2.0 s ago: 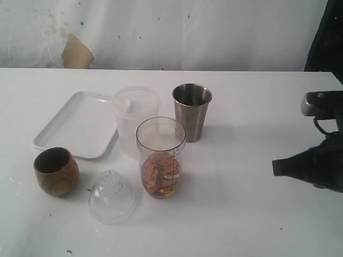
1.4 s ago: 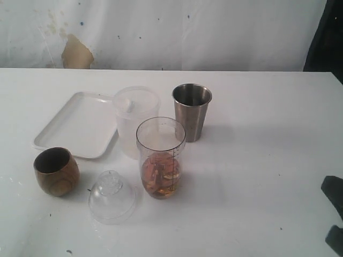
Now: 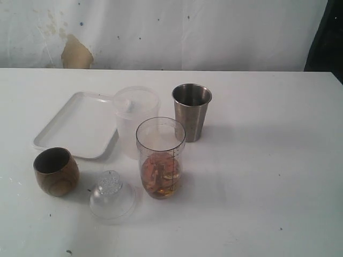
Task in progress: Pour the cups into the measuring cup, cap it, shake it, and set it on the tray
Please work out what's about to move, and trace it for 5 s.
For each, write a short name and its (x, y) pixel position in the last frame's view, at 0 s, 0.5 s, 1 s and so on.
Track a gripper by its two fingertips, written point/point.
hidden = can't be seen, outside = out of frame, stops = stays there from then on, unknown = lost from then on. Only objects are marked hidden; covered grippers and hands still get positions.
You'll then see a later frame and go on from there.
clear domed shaker lid: (112, 197) (112, 197) (112, 197) (112, 197) (112, 197) (114, 157) (117, 118) (136, 117) (158, 127) (162, 129) (163, 127)
robot's left gripper: outside outside (80, 144)/(86, 150) (98, 165)/(119, 186) (104, 172)/(123, 189) (100, 166)/(116, 180) (97, 91)/(117, 104) (123, 85)/(144, 97) (148, 96)/(168, 108) (153, 100)/(173, 112) (153, 101)/(173, 113)

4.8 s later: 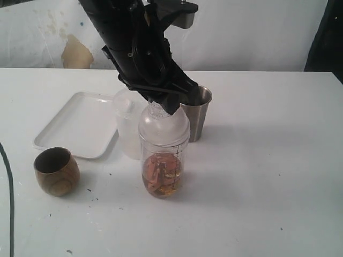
clear domed shaker lid: (164, 126) (161, 130) (160, 122) (159, 114) (160, 128) (163, 129) stops
robot's left gripper: (157, 97)/(176, 109) (153, 101)/(172, 113) (156, 91)/(176, 103) (154, 88)/(173, 101) (151, 102)/(170, 115) (159, 106)/(177, 119) (163, 113)/(180, 126) (160, 117)/(177, 130) (146, 116)/(178, 140) (147, 57)/(193, 82) (115, 97)/(160, 124)

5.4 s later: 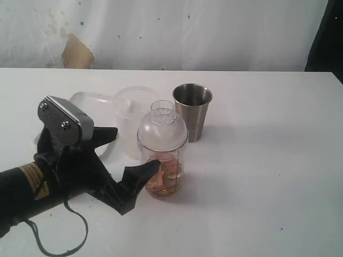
clear domed shaker lid: (162, 129) (162, 129) (162, 129) (139, 94) (117, 75) (109, 81) (90, 67) (59, 44) (49, 38) (58, 48) (76, 66)
clear measuring shaker cup: (162, 158) (162, 158) (162, 158) (138, 139) (111, 127) (95, 129) (80, 119) (62, 106) (44, 96) (31, 92) (32, 92)
robot's left gripper: (119, 134)/(158, 165) (140, 142)/(177, 167) (157, 141)/(191, 160) (119, 93)/(159, 112) (81, 79)/(123, 74) (76, 90)/(116, 81) (50, 95)/(95, 93) (18, 82)/(69, 89) (12, 66)/(63, 82) (21, 59)/(63, 89) (43, 59)/(66, 99)

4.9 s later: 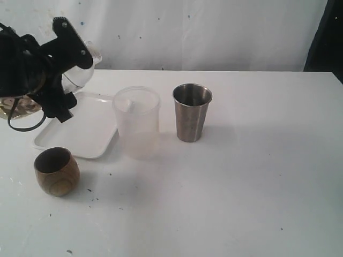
clear domed shaker lid: (75, 65) (82, 71) (89, 77) (98, 77) (102, 76) (104, 76) (107, 74) (109, 73) (111, 66) (113, 58) (114, 54)
clear measuring shaker cup: (31, 94) (34, 87) (37, 81) (45, 68) (49, 57) (53, 49) (58, 44) (64, 38) (67, 30) (71, 21) (74, 16)
robot's left gripper: (39, 59)/(66, 97) (53, 55)/(69, 97) (62, 55)/(68, 97) (75, 45)/(74, 88) (77, 36)/(67, 77) (79, 41)/(65, 80) (84, 26)/(66, 64) (94, 29)/(71, 64) (102, 20)/(76, 55) (104, 8)/(77, 44) (107, 10)/(79, 44)

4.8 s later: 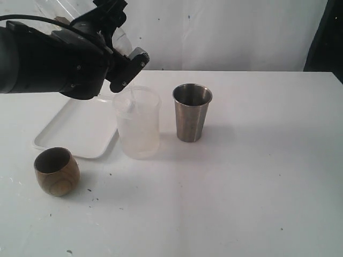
clear domed shaker lid: (114, 54) (115, 55) (115, 54) (114, 46) (78, 33) (39, 19) (36, 30) (60, 61) (66, 65) (73, 69) (75, 72)
clear measuring shaker cup: (72, 16) (76, 16) (76, 15) (65, 15) (58, 33) (52, 53) (55, 76) (66, 98) (73, 101) (79, 105) (81, 107)
robot's left gripper: (105, 9)/(77, 43) (110, 12)/(81, 44) (112, 13)/(82, 45) (100, 6)/(79, 45) (59, 39)/(87, 77) (39, 44)/(79, 52) (51, 64)/(82, 70) (58, 74)/(89, 88) (68, 83)/(96, 93) (74, 85)/(101, 96) (70, 77)/(102, 87)

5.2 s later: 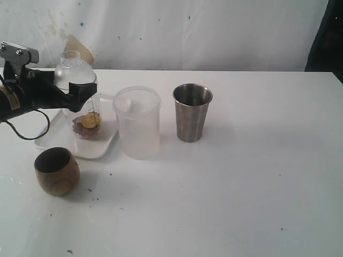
robot's left gripper: (62, 75)/(96, 86) (42, 79)/(78, 88) outside outside outside outside outside outside outside stops

